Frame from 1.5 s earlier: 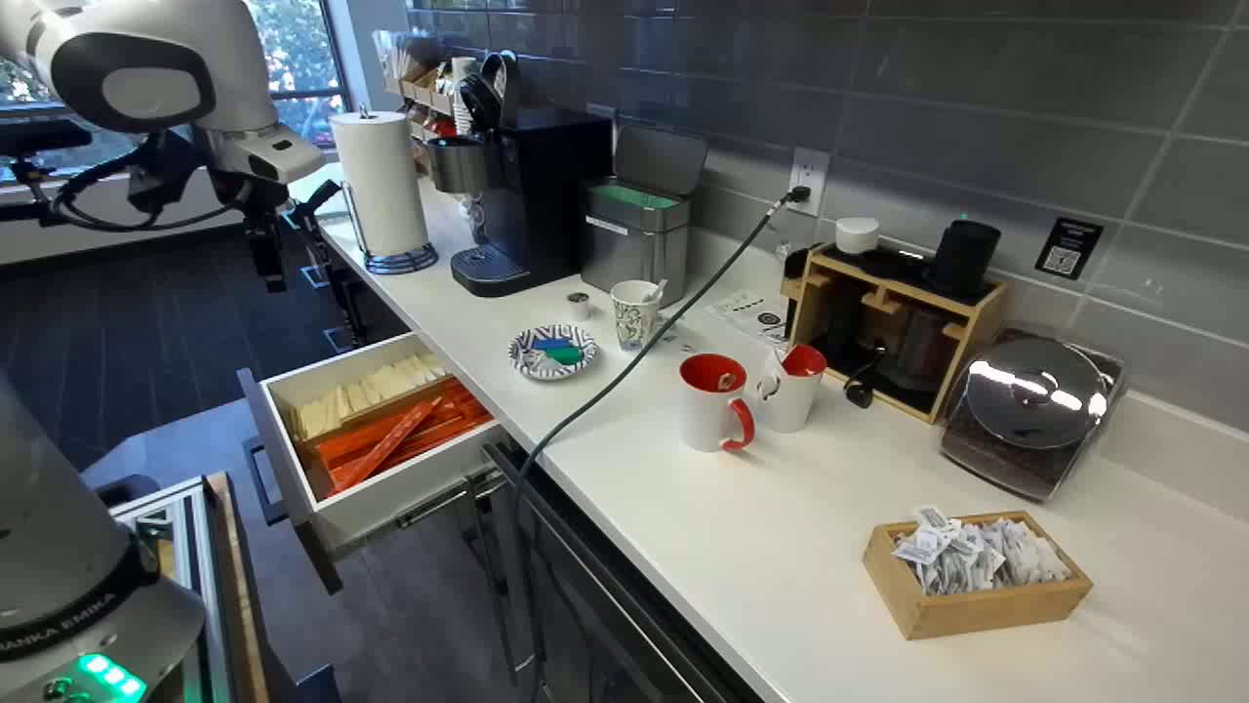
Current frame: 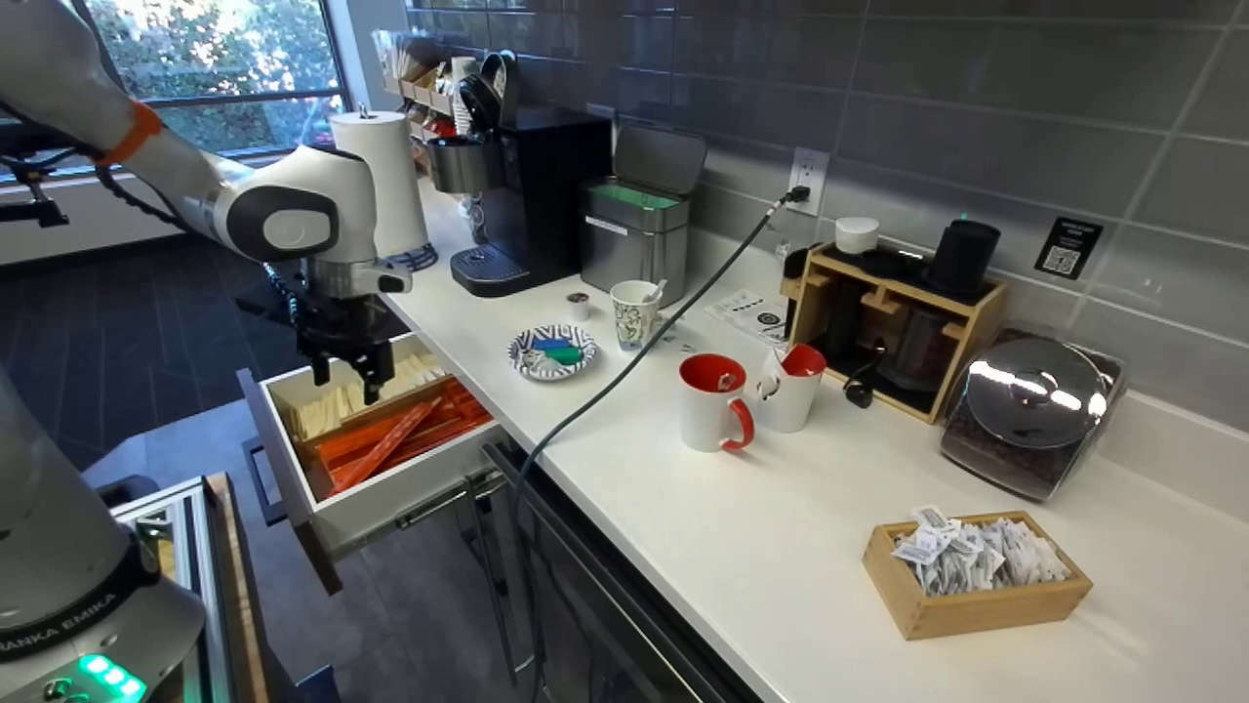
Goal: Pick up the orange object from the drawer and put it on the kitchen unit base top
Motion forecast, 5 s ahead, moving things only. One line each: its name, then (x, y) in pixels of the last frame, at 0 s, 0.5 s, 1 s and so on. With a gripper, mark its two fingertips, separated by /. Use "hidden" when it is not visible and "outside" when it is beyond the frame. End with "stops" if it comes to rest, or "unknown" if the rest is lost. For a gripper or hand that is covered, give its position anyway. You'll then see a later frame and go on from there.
long orange packet: (384, 443) (384, 443) (384, 443) (384, 444) (383, 447) (379, 449) (370, 442) (345, 429) (342, 404) (347, 347) (367, 281)
gripper: (371, 402)/(325, 385) (379, 399)/(328, 387) (408, 402)/(354, 404) (404, 432)/(364, 433) (402, 437)/(378, 437) (395, 436)/(388, 436) (393, 422)/(388, 422) (370, 408)/(364, 408) (368, 385)/(363, 385) (373, 329)/(367, 329) (389, 269)/(383, 270)

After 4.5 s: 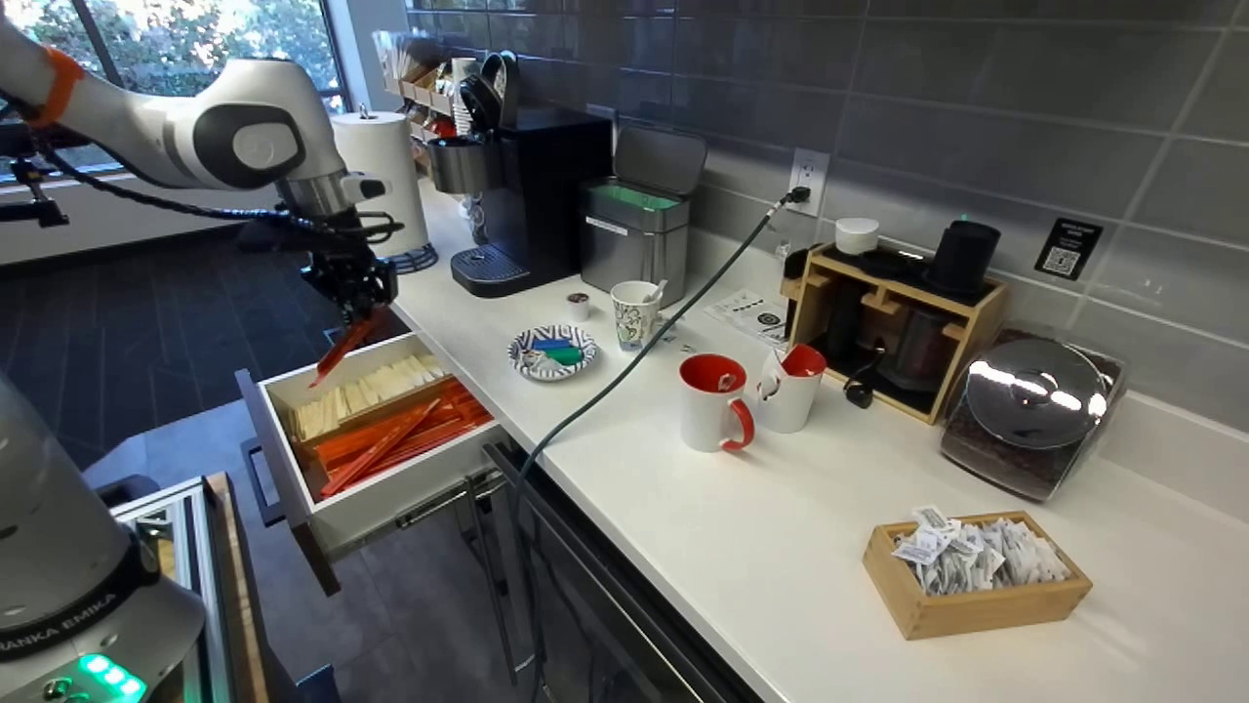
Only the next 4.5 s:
long orange packet: (347, 344) (367, 281) (375, 277) (407, 274) (439, 270) (463, 278) (476, 286) (489, 302) (491, 323) (492, 326)
gripper: (374, 322)/(368, 323) (389, 269)/(384, 271) (395, 264)/(389, 265) (427, 245)/(422, 244) (458, 259)/(454, 259) (488, 277)/(485, 277) (496, 282)/(492, 282) (509, 288)/(505, 288) (509, 276)/(486, 277) (469, 237)/(427, 239)

